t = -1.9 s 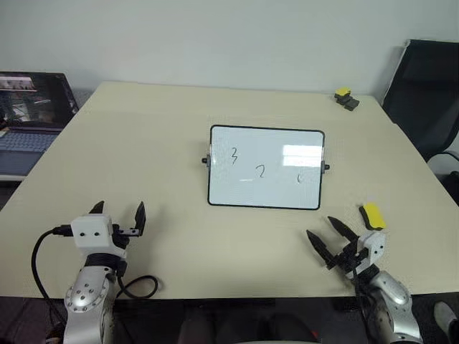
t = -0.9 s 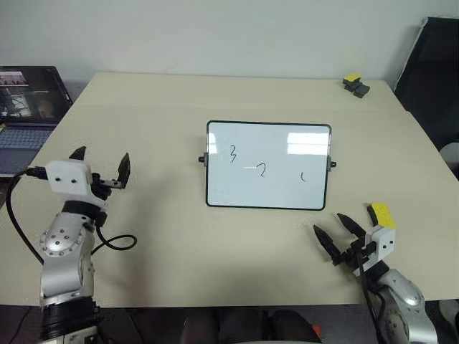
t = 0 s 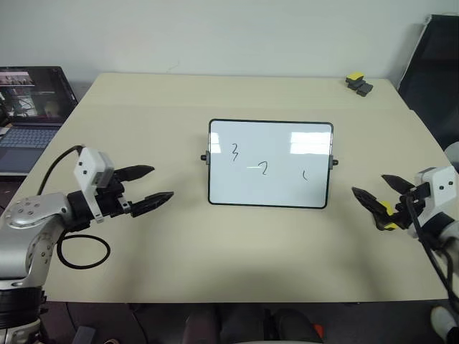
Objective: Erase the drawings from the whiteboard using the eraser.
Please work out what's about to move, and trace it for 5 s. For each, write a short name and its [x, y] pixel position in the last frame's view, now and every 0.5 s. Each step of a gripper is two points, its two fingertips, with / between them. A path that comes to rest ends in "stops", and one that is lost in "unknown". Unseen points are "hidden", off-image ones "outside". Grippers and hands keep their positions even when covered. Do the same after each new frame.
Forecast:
yellow and black eraser: [384, 216] [379, 214] [377, 212] [377, 212] [377, 212] [377, 212] [374, 212] [374, 208] [366, 186] [346, 169] [331, 165]
left gripper: [154, 168]/[174, 193] [189, 179]/[199, 211] [196, 178]/[207, 211] [196, 178]/[207, 211] [196, 178]/[207, 210] [202, 179]/[212, 215] [204, 180]/[215, 216] [203, 178]/[213, 213] [186, 162]/[203, 190] [175, 151]/[196, 175] [166, 148]/[190, 169]
right gripper: [351, 188]/[381, 176] [377, 194]/[410, 193] [362, 210]/[393, 208] [360, 205]/[389, 204] [358, 203]/[387, 201] [356, 203]/[385, 201] [361, 203]/[377, 201] [360, 198]/[377, 197] [351, 177]/[369, 173] [328, 161]/[349, 154] [313, 158]/[334, 149]

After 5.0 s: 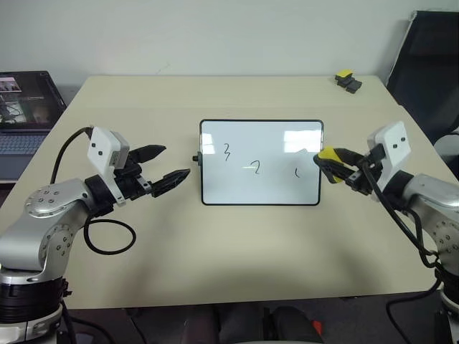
yellow and black eraser: [331, 165] [290, 144] [254, 139] [231, 135] [224, 135] [224, 144] [226, 161] [226, 144] [226, 144] [227, 158] [226, 150]
left gripper: [166, 148]/[190, 169] [162, 145]/[186, 164] [165, 150]/[187, 171] [166, 153]/[187, 175] [166, 154]/[188, 175] [168, 155]/[188, 177] [168, 156]/[189, 178] [169, 158]/[190, 180] stops
right gripper: [313, 158]/[334, 149] [273, 141]/[291, 130] [239, 139]/[256, 126] [218, 136]/[233, 124] [213, 137]/[228, 126] [213, 147]/[228, 137] [215, 164]/[230, 153] [215, 146]/[230, 136] [215, 147]/[230, 136] [216, 161]/[231, 150] [216, 153]/[231, 142]

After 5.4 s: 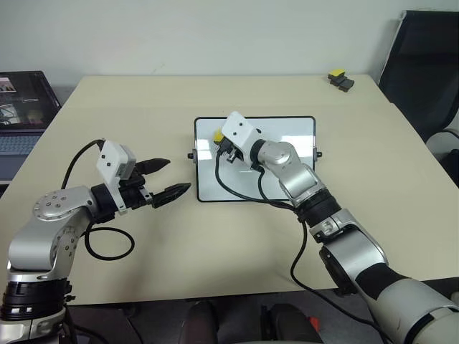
yellow and black eraser: [226, 139] [226, 135] [225, 131] [220, 138] [218, 149] [219, 156] [224, 143] [225, 146] [228, 144] [224, 150] [251, 119]
left gripper: [171, 161]/[191, 183] [172, 162]/[192, 184] [173, 161]/[193, 184] [174, 160]/[194, 183] [175, 160]/[195, 183] [177, 160]/[196, 183] [179, 158]/[198, 182] stops
right gripper: [215, 142]/[230, 131] [215, 137]/[230, 126] [214, 133]/[229, 122] [210, 140]/[225, 130] [208, 152]/[223, 141] [209, 158]/[224, 148] [214, 146]/[228, 135] [215, 149]/[228, 138] [218, 148]/[232, 136] [214, 153]/[227, 142] [237, 121]/[253, 107]

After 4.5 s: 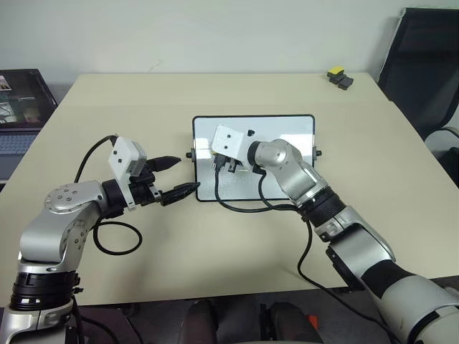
yellow and black eraser: [224, 150] [251, 119] [280, 132] [287, 164] [288, 177] [300, 179] [292, 167] [273, 155] [256, 148] [259, 146] [262, 144]
left gripper: [181, 159]/[201, 183] [182, 159]/[201, 184] [185, 157]/[203, 182] [187, 154]/[205, 180] [190, 153]/[207, 179] [197, 153]/[213, 181] [200, 150]/[215, 178] [201, 154]/[213, 183] [201, 158]/[211, 187] stops
right gripper: [214, 153]/[227, 142] [237, 121]/[253, 107] [265, 132]/[283, 119] [273, 162]/[290, 151] [273, 175]/[291, 164] [286, 177]/[303, 166] [278, 165]/[295, 154] [260, 155]/[276, 144] [245, 150]/[260, 139] [248, 149]/[263, 137] [251, 147]/[266, 135]

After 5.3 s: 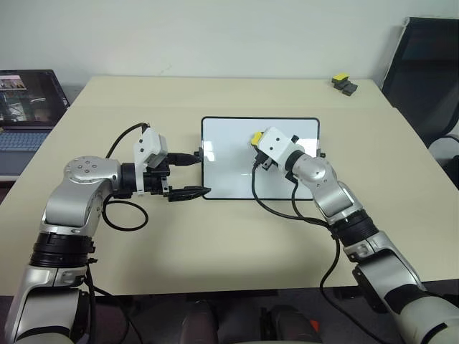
yellow and black eraser: [263, 143] [255, 173] [267, 135] [298, 164] [308, 167] [307, 166] [306, 163] [302, 155] [298, 158] [296, 172] [293, 164]
left gripper: [202, 160]/[212, 189] [202, 160]/[211, 189] [202, 162]/[212, 191] [209, 161]/[219, 191] [218, 161]/[227, 193] [224, 163]/[232, 196] [230, 162]/[235, 195] [236, 164]/[240, 198] [242, 166]/[245, 200] [241, 165]/[244, 199] [238, 163]/[242, 197]
right gripper: [253, 145]/[268, 134] [245, 175]/[258, 163] [255, 138]/[270, 125] [285, 163]/[302, 152] [295, 166]/[311, 156] [294, 164]/[311, 154] [293, 162]/[309, 152] [289, 153]/[306, 143] [286, 157]/[302, 147] [284, 172]/[299, 162] [281, 165]/[297, 154]

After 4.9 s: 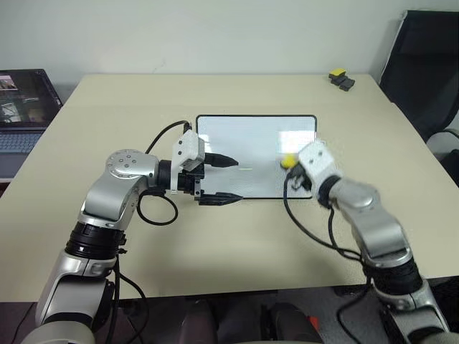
yellow and black eraser: [293, 166] [294, 159] [296, 178] [296, 160] [294, 169] [318, 166] [345, 189] [319, 167] [301, 166] stops
left gripper: [239, 163]/[242, 197] [236, 162]/[241, 195] [235, 162]/[240, 195] [235, 163]/[240, 196] [233, 163]/[239, 196] [231, 163]/[238, 196] [241, 175]/[244, 212] [233, 168]/[239, 203] [230, 164]/[237, 197] stops
right gripper: [281, 166]/[297, 155] [283, 159]/[298, 149] [284, 178]/[299, 168] [284, 159]/[299, 150] [283, 169]/[298, 159] [305, 164]/[323, 155] [332, 187]/[349, 180] [306, 165]/[323, 157] [289, 165]/[305, 155] stops

